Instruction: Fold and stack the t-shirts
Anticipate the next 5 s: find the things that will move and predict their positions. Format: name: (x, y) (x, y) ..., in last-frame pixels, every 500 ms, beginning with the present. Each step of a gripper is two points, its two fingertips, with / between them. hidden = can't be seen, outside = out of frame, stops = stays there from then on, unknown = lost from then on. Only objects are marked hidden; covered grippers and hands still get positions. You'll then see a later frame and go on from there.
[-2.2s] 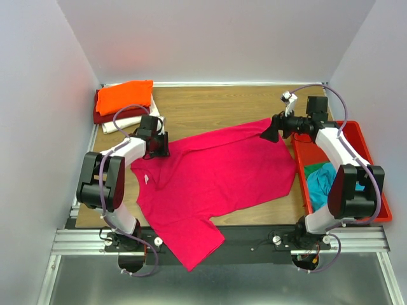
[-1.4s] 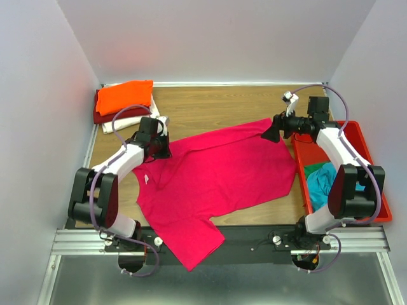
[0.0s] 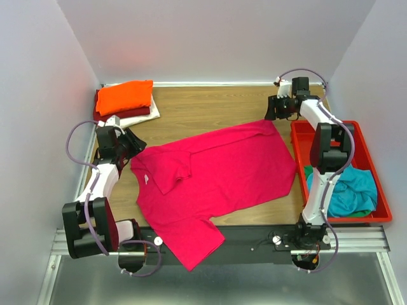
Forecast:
pink t-shirt: (211, 180) (211, 180) (211, 180) (211, 180) (210, 175) (208, 170) (207, 164) (207, 164) (204, 163) (195, 159) (187, 157)
robot's left gripper: (138, 148)/(146, 143) (137, 147)/(144, 143) (139, 150)/(145, 146) (140, 151)/(145, 146) (144, 155)/(147, 153) (141, 147)/(144, 145) (130, 131)/(133, 128) (145, 118)/(150, 116) (154, 152)/(156, 151) (137, 142)/(139, 142) (132, 122)/(143, 119)
robot's right gripper: (265, 118)/(274, 116) (268, 123)/(272, 122) (267, 119)/(272, 118) (264, 121)/(267, 121) (267, 116)/(267, 116) (261, 105)/(261, 105) (251, 91)/(260, 88) (239, 129)/(248, 115) (230, 164)/(235, 151) (236, 162)/(241, 148) (238, 172)/(239, 156)

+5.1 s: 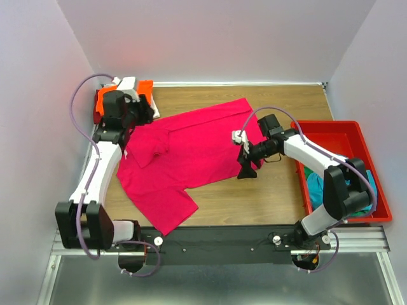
pink t-shirt: (186, 156) (186, 156) (193, 153) (207, 147) (207, 147) (207, 147) (207, 147) (207, 146) (207, 144) stops
robot's left gripper: (142, 112)/(154, 111) (130, 107)/(152, 110) (141, 117)/(161, 122) (193, 136)/(205, 149) (199, 210)/(208, 217) (192, 219)/(199, 225) (189, 221)/(194, 226) (191, 220)/(191, 220) (192, 195)/(192, 195) (191, 191)/(191, 191) (190, 189)/(190, 189)
robot's right gripper: (237, 178)/(236, 161) (224, 151)/(226, 145) (239, 136)/(240, 135) (240, 139)/(246, 132) (255, 138)/(262, 132) (253, 141)/(258, 135) (252, 141)/(258, 135) (253, 142)/(259, 135) (267, 139)/(276, 134) (273, 141)/(282, 135) (275, 140)/(275, 140)

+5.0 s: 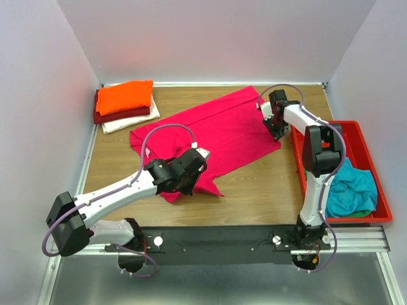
robot's left gripper: (190, 189)/(190, 189) (189, 188)/(189, 188) (187, 186)/(187, 186) (187, 186)/(187, 186) (187, 186)/(187, 186) (188, 186)/(188, 186) (188, 186)/(188, 186) (187, 184)/(187, 184) (185, 183)/(185, 183) (181, 182)/(181, 182) (183, 172)/(183, 172)
robot's right gripper: (275, 140)/(275, 140) (233, 137)/(240, 128) (259, 121)/(268, 115) (260, 127)/(265, 123) (263, 135)/(264, 124) (260, 134)/(258, 126) (258, 133)/(257, 131) (268, 132)/(268, 132) (280, 131)/(280, 131) (286, 130)/(286, 130) (283, 125)/(283, 125)

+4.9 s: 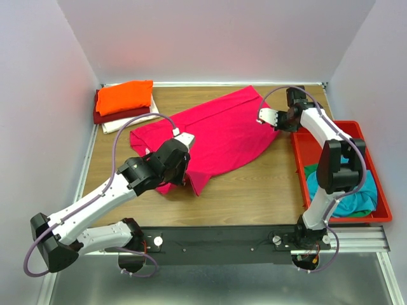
pink t-shirt: (206, 139) (206, 135) (206, 133) (206, 130) (206, 130) (206, 130) (206, 130) (206, 130) (206, 130) (207, 141) (208, 156)
robot's left gripper: (183, 175)/(183, 175) (175, 152)/(175, 152) (159, 133)/(159, 133) (157, 123)/(157, 123) (156, 122)/(156, 122) (158, 121)/(158, 121) (137, 102)/(157, 101) (146, 160)/(161, 154) (152, 171)/(161, 160) (143, 175)/(149, 165) (131, 169)/(137, 159)
robot's right gripper: (285, 127)/(285, 127) (279, 117)/(279, 117) (274, 108)/(274, 108) (271, 107)/(271, 107) (269, 107)/(270, 106) (263, 106)/(270, 99) (245, 130)/(251, 117) (215, 158)/(213, 143) (215, 147)/(214, 140) (216, 149)/(216, 149) (205, 193)/(203, 188)

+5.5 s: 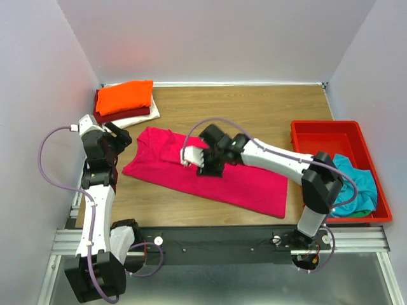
pink t-shirt: (210, 171) (210, 171) (210, 171) (210, 171) (210, 171) (210, 171) (210, 171) (210, 171) (210, 171) (229, 160) (244, 146)
robot's left gripper: (113, 143)/(126, 131) (127, 138)/(144, 135) (147, 144)/(158, 142) (157, 150)/(167, 148) (161, 156)/(166, 154) (180, 145)/(180, 145) (186, 131)/(195, 130) (152, 156)/(164, 151) (145, 152)/(156, 145) (141, 149)/(153, 142) (160, 145)/(171, 141)
robot's right gripper: (209, 177)/(207, 163) (213, 132)/(218, 122) (211, 132)/(217, 126) (211, 137)/(217, 131) (212, 135)/(217, 129) (214, 133)/(219, 126) (218, 134)/(223, 126) (214, 133)/(219, 127) (206, 145)/(210, 141) (225, 138)/(225, 138) (249, 120)/(256, 117)

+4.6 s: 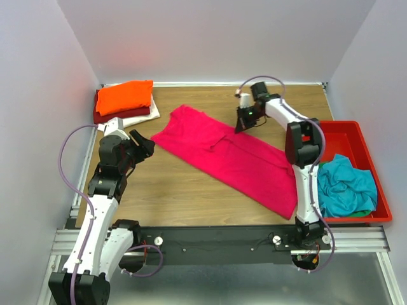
pink t-shirt: (233, 158) (245, 144) (245, 144) (244, 144) (228, 141) (219, 139) (219, 139) (219, 140) (218, 147) (217, 154) (216, 159)
robot's left gripper: (141, 148)/(154, 142) (165, 142)/(175, 138) (186, 133)/(194, 129) (189, 123)/(189, 123) (164, 113)/(164, 113) (163, 100)/(171, 99) (207, 159)/(215, 165) (211, 175)/(219, 181) (192, 153)/(205, 159) (182, 147)/(199, 154) (172, 140)/(191, 146)
robot's right gripper: (235, 132)/(235, 132) (249, 116)/(257, 113) (239, 144)/(245, 136) (242, 143)/(248, 135) (234, 171)/(236, 160) (249, 162)/(252, 149) (271, 169)/(268, 153) (273, 175)/(272, 171) (259, 200)/(258, 199) (242, 154)/(243, 140) (229, 107)/(236, 106)

